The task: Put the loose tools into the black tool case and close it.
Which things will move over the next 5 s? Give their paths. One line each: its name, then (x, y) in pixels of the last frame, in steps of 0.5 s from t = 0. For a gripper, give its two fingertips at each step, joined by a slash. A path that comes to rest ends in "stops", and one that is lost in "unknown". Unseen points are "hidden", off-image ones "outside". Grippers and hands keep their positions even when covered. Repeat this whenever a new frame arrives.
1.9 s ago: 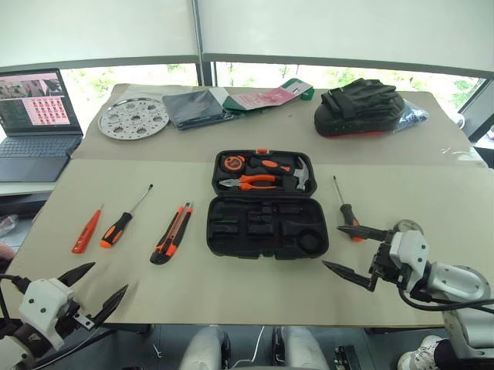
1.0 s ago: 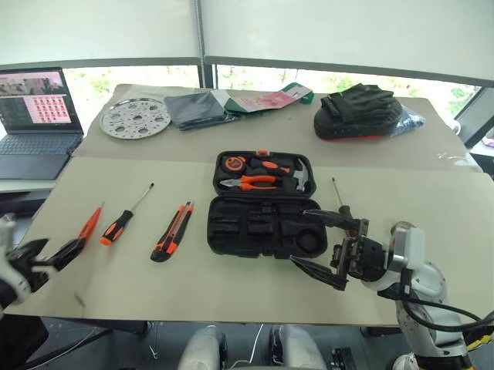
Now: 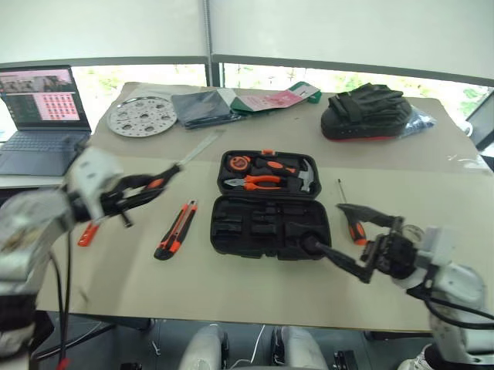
black and orange screwdriver: (178, 166) (241, 196) (257, 204) stops
black and orange screwdriver: (347, 210) (347, 210) (347, 210) (347, 210) (347, 210) (347, 210) (347, 210) (346, 209) (346, 208) (340, 195) (264, 207)
left gripper: (157, 177)/(164, 188) (223, 195)/(226, 204) (239, 201)/(240, 209) (249, 201)/(251, 208) (252, 202)/(254, 208) (250, 199)/(253, 207) (223, 194)/(232, 216) (206, 202)/(217, 232) (189, 210)/(202, 248) stops
right gripper: (336, 205)/(312, 242) (348, 202)/(325, 236) (349, 206)/(326, 239) (343, 211)/(322, 244) (340, 211)/(318, 243) (348, 211)/(324, 240) (381, 215)/(352, 237) (367, 213)/(348, 228) (352, 210)/(344, 220) (347, 199)/(339, 205) (277, 199)/(274, 209)

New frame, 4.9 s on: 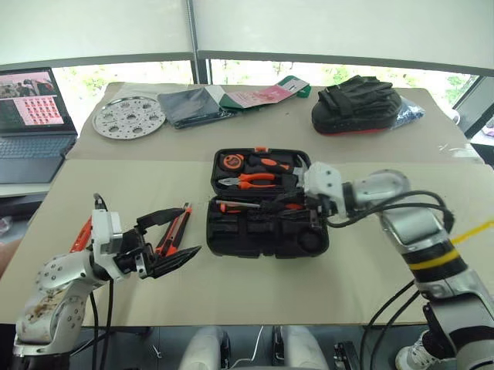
black and orange screwdriver: (262, 206) (269, 209) (273, 212) stops
orange voltage tester pen: (86, 230) (86, 230) (86, 230) (86, 230) (86, 230) (86, 230) (86, 230) (86, 230) (85, 231) (92, 210) (186, 207)
left gripper: (186, 210)/(202, 246) (189, 215)/(204, 253) (191, 221)/(204, 259) (190, 222)/(203, 259) (184, 220)/(199, 255) (153, 227)/(176, 256) (103, 243)/(135, 261) (42, 273)/(81, 275) (57, 252)/(88, 251) (81, 219)/(99, 220) (174, 209)/(181, 216)
right gripper: (276, 198)/(272, 208) (281, 202)/(280, 214) (284, 204)/(284, 220) (279, 202)/(278, 218) (273, 205)/(272, 211) (282, 200)/(280, 210) (301, 202)/(295, 222) (329, 204)/(315, 241) (311, 194)/(297, 237) (304, 193)/(293, 239) (325, 201)/(314, 243)

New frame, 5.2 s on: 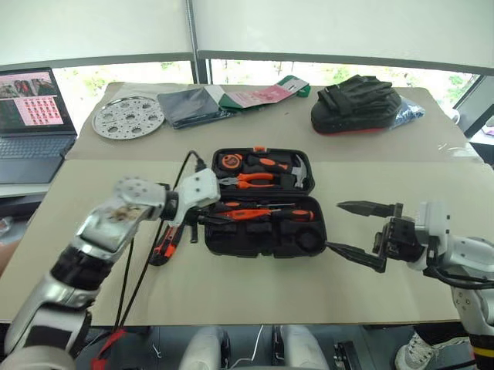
orange and black utility knife: (171, 234) (171, 234) (171, 234) (171, 234) (171, 234) (171, 234) (171, 234) (171, 234) (171, 234) (171, 234) (186, 233)
left gripper: (230, 212)/(233, 221) (229, 216)/(231, 225) (228, 217)/(230, 227) (230, 213)/(232, 230) (239, 207)/(241, 214) (246, 215)/(248, 219) (231, 218)/(237, 224) (190, 220)/(205, 232) (149, 222)/(174, 239) (155, 230)/(177, 239) (179, 234)/(196, 241)
right gripper: (337, 204)/(325, 244) (334, 211)/(322, 248) (331, 213)/(319, 251) (330, 213)/(318, 250) (327, 215)/(316, 252) (329, 216)/(317, 252) (329, 215)/(318, 252) (331, 213)/(320, 254) (332, 210)/(322, 256) (327, 204)/(314, 249) (329, 202)/(315, 246)

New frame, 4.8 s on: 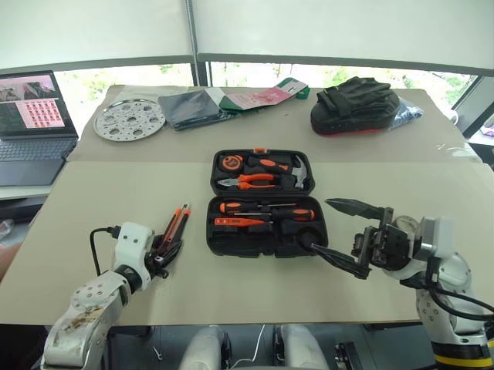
orange and black utility knife: (171, 234) (210, 232) (250, 230) (257, 235) (256, 239) (256, 241) stops
left gripper: (164, 236)/(183, 241) (202, 231)/(214, 242) (239, 226)/(246, 242) (245, 229)/(249, 245) (244, 233)/(248, 249) (260, 216)/(260, 247) (257, 233)/(260, 245) (260, 238)/(262, 244) (258, 240)/(259, 245) (254, 232)/(252, 245) (262, 235)/(259, 242)
right gripper: (325, 200)/(310, 245) (336, 205)/(322, 248) (347, 210)/(333, 250) (353, 216)/(339, 255) (353, 218)/(338, 257) (352, 216)/(338, 256) (351, 216)/(336, 254) (352, 216)/(336, 254) (355, 219)/(338, 255) stops

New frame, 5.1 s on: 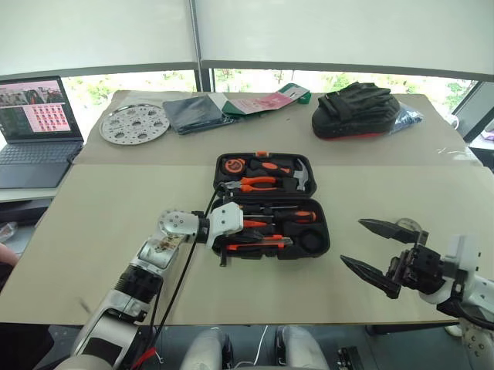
black and orange screwdriver: (259, 207) (259, 207) (259, 207) (259, 207) (259, 207) (259, 207) (259, 207) (259, 207) (259, 207) (257, 214) (253, 231)
black and orange screwdriver: (274, 214) (274, 214) (274, 214) (274, 214) (274, 214) (274, 214) (274, 214) (274, 214) (274, 214) (274, 222) (274, 240)
orange voltage tester pen: (243, 222) (243, 222) (243, 222) (243, 222) (243, 222) (243, 222) (243, 222) (243, 222) (243, 222) (242, 230) (238, 250)
orange and black utility knife: (253, 243) (253, 243) (253, 243) (253, 243) (253, 243) (253, 243) (253, 243) (253, 243) (253, 243) (252, 251) (248, 272)
roll of black tape: (407, 228) (407, 228) (407, 228) (407, 228) (410, 230) (368, 210) (324, 230) (314, 238) (312, 239) (311, 247) (312, 269)
black tool case: (267, 204) (267, 204) (267, 204) (267, 204) (267, 204) (267, 204) (267, 204) (267, 204) (267, 204) (266, 211) (263, 229)
left gripper: (264, 236)/(262, 241) (232, 227)/(232, 246) (199, 219)/(202, 251) (187, 215)/(192, 254) (203, 212)/(208, 254) (204, 217)/(209, 259) (197, 222)/(205, 260) (195, 218)/(205, 253) (197, 204)/(202, 219) (205, 203)/(207, 207) (205, 223)/(207, 228)
right gripper: (358, 220)/(340, 256) (396, 229)/(371, 257) (433, 238)/(402, 258) (434, 227)/(406, 245) (411, 224)/(398, 235) (367, 209)/(358, 218) (323, 230)/(314, 240) (316, 228)/(314, 244) (326, 203)/(326, 211) (319, 198)/(318, 201) (310, 217)/(310, 222)

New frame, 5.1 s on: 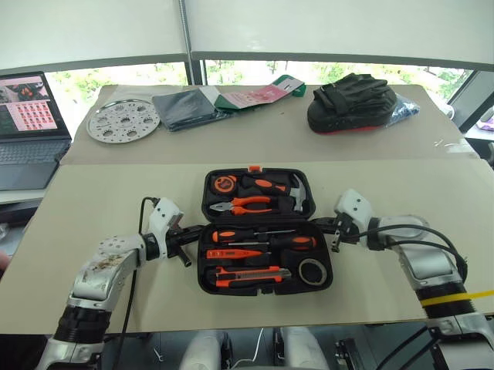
black and orange screwdriver: (274, 244) (274, 244) (274, 244) (275, 241) (276, 237) (276, 233) hidden hidden hidden hidden hidden
orange voltage tester pen: (237, 254) (237, 254) (237, 254) (238, 251) (239, 246) (239, 244) hidden hidden hidden hidden hidden
orange and black utility knife: (248, 277) (248, 277) (248, 277) (249, 273) (251, 266) (252, 264) hidden hidden hidden hidden hidden
roll of black tape: (312, 273) (312, 273) (312, 273) (313, 269) (316, 262) (316, 257) hidden hidden hidden hidden hidden
black tool case: (262, 232) (262, 232) (262, 232) (264, 228) (266, 221) (263, 224) (260, 250) (265, 250) (262, 246) (252, 219) (253, 219)
left gripper: (205, 227)/(207, 232) (173, 212)/(188, 221) (208, 199)/(211, 205) (216, 196)/(217, 201) (214, 194)/(215, 199) (198, 199)/(203, 209) (181, 218)/(193, 241) (187, 206)/(190, 211) (207, 215)/(208, 220) (191, 214)/(192, 218) (231, 189)/(234, 193)
right gripper: (309, 220)/(309, 226) (331, 207)/(320, 221) (311, 201)/(307, 207) (309, 198)/(308, 203) (312, 194)/(311, 198) (320, 196)/(316, 206) (333, 216)/(324, 238) (344, 266)/(342, 273) (300, 279)/(299, 283) (294, 227)/(293, 230) (307, 255)/(306, 258)

